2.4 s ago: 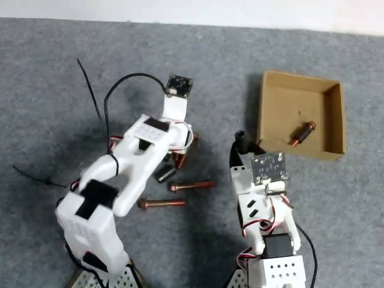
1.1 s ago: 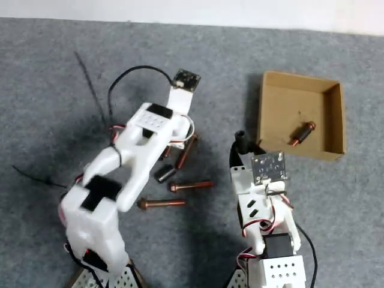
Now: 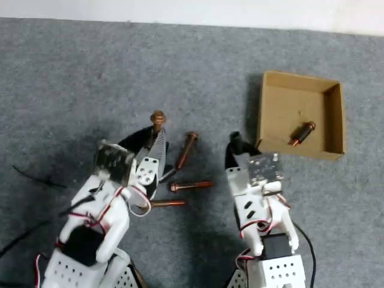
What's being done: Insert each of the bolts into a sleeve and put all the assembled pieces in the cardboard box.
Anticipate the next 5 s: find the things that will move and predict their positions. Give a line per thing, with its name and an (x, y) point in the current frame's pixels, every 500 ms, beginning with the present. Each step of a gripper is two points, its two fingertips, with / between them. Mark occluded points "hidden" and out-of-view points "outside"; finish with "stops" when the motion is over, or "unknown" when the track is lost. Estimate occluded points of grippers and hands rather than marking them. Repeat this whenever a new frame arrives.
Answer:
copper bolt: (154, 131) (152, 120) (152, 118) (171, 128) (168, 127) (162, 124) (155, 121) (157, 123) (158, 124) (164, 128) (173, 137)
black sleeve: (237, 143) (193, 141) (190, 144) (183, 151) (182, 150) (183, 148) (184, 146) (184, 148) stops
left gripper: (153, 127)/(163, 129) (147, 118)/(160, 119) (144, 115)/(157, 112) (162, 122)/(173, 121) (159, 122)/(170, 121) (153, 120)/(163, 117) (147, 117)/(157, 114) (149, 118)/(160, 115) (149, 119)/(160, 116) (155, 123)/(165, 121) (164, 130)/(174, 129)
right gripper: (230, 145)/(244, 144) (186, 147)/(199, 139) (182, 150)/(197, 141) (176, 157)/(190, 146) (175, 157)/(189, 146) (176, 154)/(191, 145) (177, 152)/(192, 144) (176, 153)/(191, 145) stops

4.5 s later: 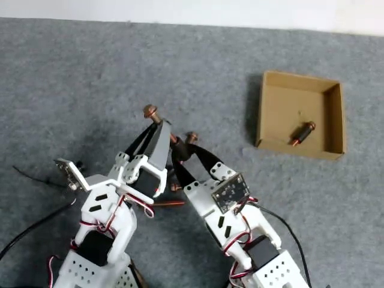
copper bolt: (164, 128) (173, 137) (186, 144) (200, 143) (214, 140) (234, 139) (258, 122) (275, 112) hidden hidden hidden
black sleeve: (181, 149) (182, 149) (188, 147) (199, 141) (213, 137) (233, 136) (258, 119) (275, 109) hidden hidden hidden
left gripper: (155, 123)/(165, 121) (164, 130)/(174, 129) (171, 137)/(190, 138) (154, 132)/(177, 128) (140, 126)/(153, 121) (139, 131)/(144, 131) (141, 136)/(145, 136) (141, 137)/(145, 137) (141, 137)/(145, 137) (141, 137)/(145, 137) (130, 134)/(134, 134)
right gripper: (173, 154)/(189, 146) (176, 155)/(190, 146) (181, 153)/(196, 143) (191, 145)/(206, 138) (205, 140)/(220, 135) (226, 137)/(240, 135) (251, 122)/(265, 123) (268, 112)/(281, 115) (272, 111)/(291, 116) (269, 111)/(288, 116) (230, 127)/(247, 127)

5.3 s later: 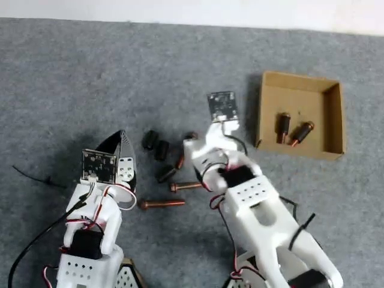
black sleeve: (161, 150) (161, 150) hidden hidden hidden hidden hidden hidden hidden (204, 135) (218, 142)
left gripper: (119, 131)/(124, 131) (119, 131)/(124, 131) (116, 129)/(120, 129) (113, 127)/(117, 127) (111, 126)/(115, 126) (111, 126)/(115, 126) (111, 126)/(115, 126) (111, 126)/(115, 126) (112, 126)/(116, 126) (121, 128)/(126, 128) (143, 132)/(148, 133)
right gripper: (193, 143)/(208, 139) (159, 152)/(173, 146) (159, 153)/(174, 148) (158, 154)/(174, 149) (157, 155)/(173, 149) (155, 154)/(171, 149) (154, 150)/(168, 148) (157, 146)/(170, 143) (173, 137)/(186, 134) (198, 136)/(211, 133) (212, 142)/(226, 140)

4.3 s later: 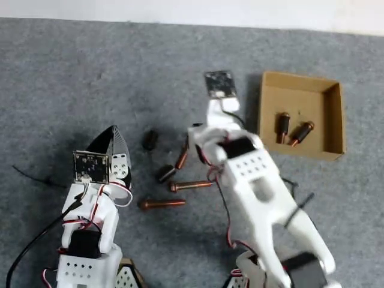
copper bolt: (187, 151) (187, 151) (187, 151) (187, 151) hidden hidden (177, 148) (176, 148) (178, 148) hidden hidden
black sleeve: (199, 132) (213, 139) (227, 146) (241, 153) (241, 153) (241, 153) (241, 153) (241, 153) (241, 153) (240, 153) (234, 154)
left gripper: (112, 126)/(116, 126) (134, 130)/(139, 131) (157, 134)/(162, 136) (179, 138)/(185, 142) (180, 148)/(192, 156) (174, 143)/(189, 151) (173, 139)/(182, 142) (172, 141)/(181, 144) (175, 139)/(184, 142) (175, 135)/(184, 138) (170, 133)/(178, 138)
right gripper: (193, 133)/(206, 130) (206, 139)/(220, 137) (220, 145)/(234, 144) (234, 151)/(248, 151) (234, 151)/(248, 151) (234, 151)/(248, 151) (234, 151)/(248, 151) (234, 151)/(248, 151) (234, 151)/(248, 151) (233, 151)/(247, 151) (227, 153)/(242, 152)

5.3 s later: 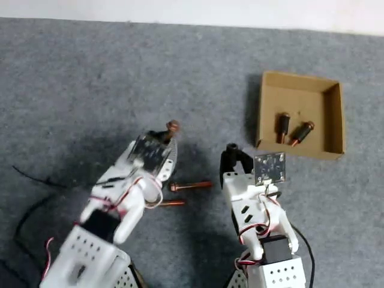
copper bolt: (167, 138) (161, 133) (199, 146) (184, 135) (174, 127) (180, 132) (177, 131) (174, 131) (175, 133) (178, 136) (183, 142)
black sleeve: (231, 155) (231, 155) (215, 153) (206, 154) (200, 155) (198, 155) (191, 155) (190, 156) (186, 160) (185, 160) (189, 158)
left gripper: (166, 131)/(175, 137) (158, 127)/(169, 130) (193, 143)/(207, 145) (176, 132)/(190, 132) (165, 124)/(178, 122) (171, 128)/(184, 127) (168, 127)/(181, 125) (165, 126)/(178, 124) (166, 126)/(178, 125) (170, 129)/(182, 130) (175, 137)/(188, 138)
right gripper: (224, 154)/(239, 153) (224, 154)/(239, 153) (208, 154)/(221, 149) (199, 155)/(213, 150) (192, 156)/(206, 150) (190, 157)/(204, 150) (184, 160)/(197, 149) (183, 160)/(196, 150) (178, 164)/(191, 154) (178, 165)/(191, 154) (182, 162)/(195, 152)

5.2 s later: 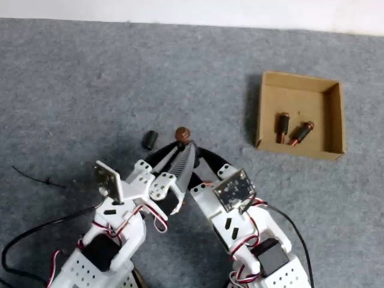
copper bolt: (284, 128) (284, 128) (284, 128) (284, 128) (284, 128) (284, 128) (284, 128) hidden hidden hidden (293, 131)
black sleeve: (284, 125) (284, 125) (284, 125) (284, 125) (284, 125) (284, 125) (284, 125) hidden hidden hidden (295, 129)
copper bolt: (187, 146) (193, 152) (202, 154) (214, 139) (228, 133) (265, 122) (276, 119) (295, 110) (287, 117) hidden (286, 121)
black sleeve: (191, 156) (194, 155) (202, 154) (214, 139) (228, 133) (265, 122) (277, 118) (299, 106) hidden hidden (290, 118)
left gripper: (179, 142)/(193, 142) (184, 145)/(211, 152) (167, 136)/(200, 139) (164, 133)/(197, 135) (161, 131)/(166, 131) (161, 131)/(166, 131) (161, 131)/(166, 131) (161, 131)/(166, 131) (161, 131)/(166, 131) (142, 123)/(146, 123) (112, 115)/(116, 116)
right gripper: (184, 160)/(199, 151) (187, 158)/(202, 149) (194, 156)/(208, 150) (206, 137)/(223, 133) (219, 132)/(236, 129) (256, 120)/(274, 122) (268, 117)/(284, 120) (291, 103)/(305, 111) (286, 108)/(301, 120) (273, 113)/(288, 123) (226, 125)/(241, 126)

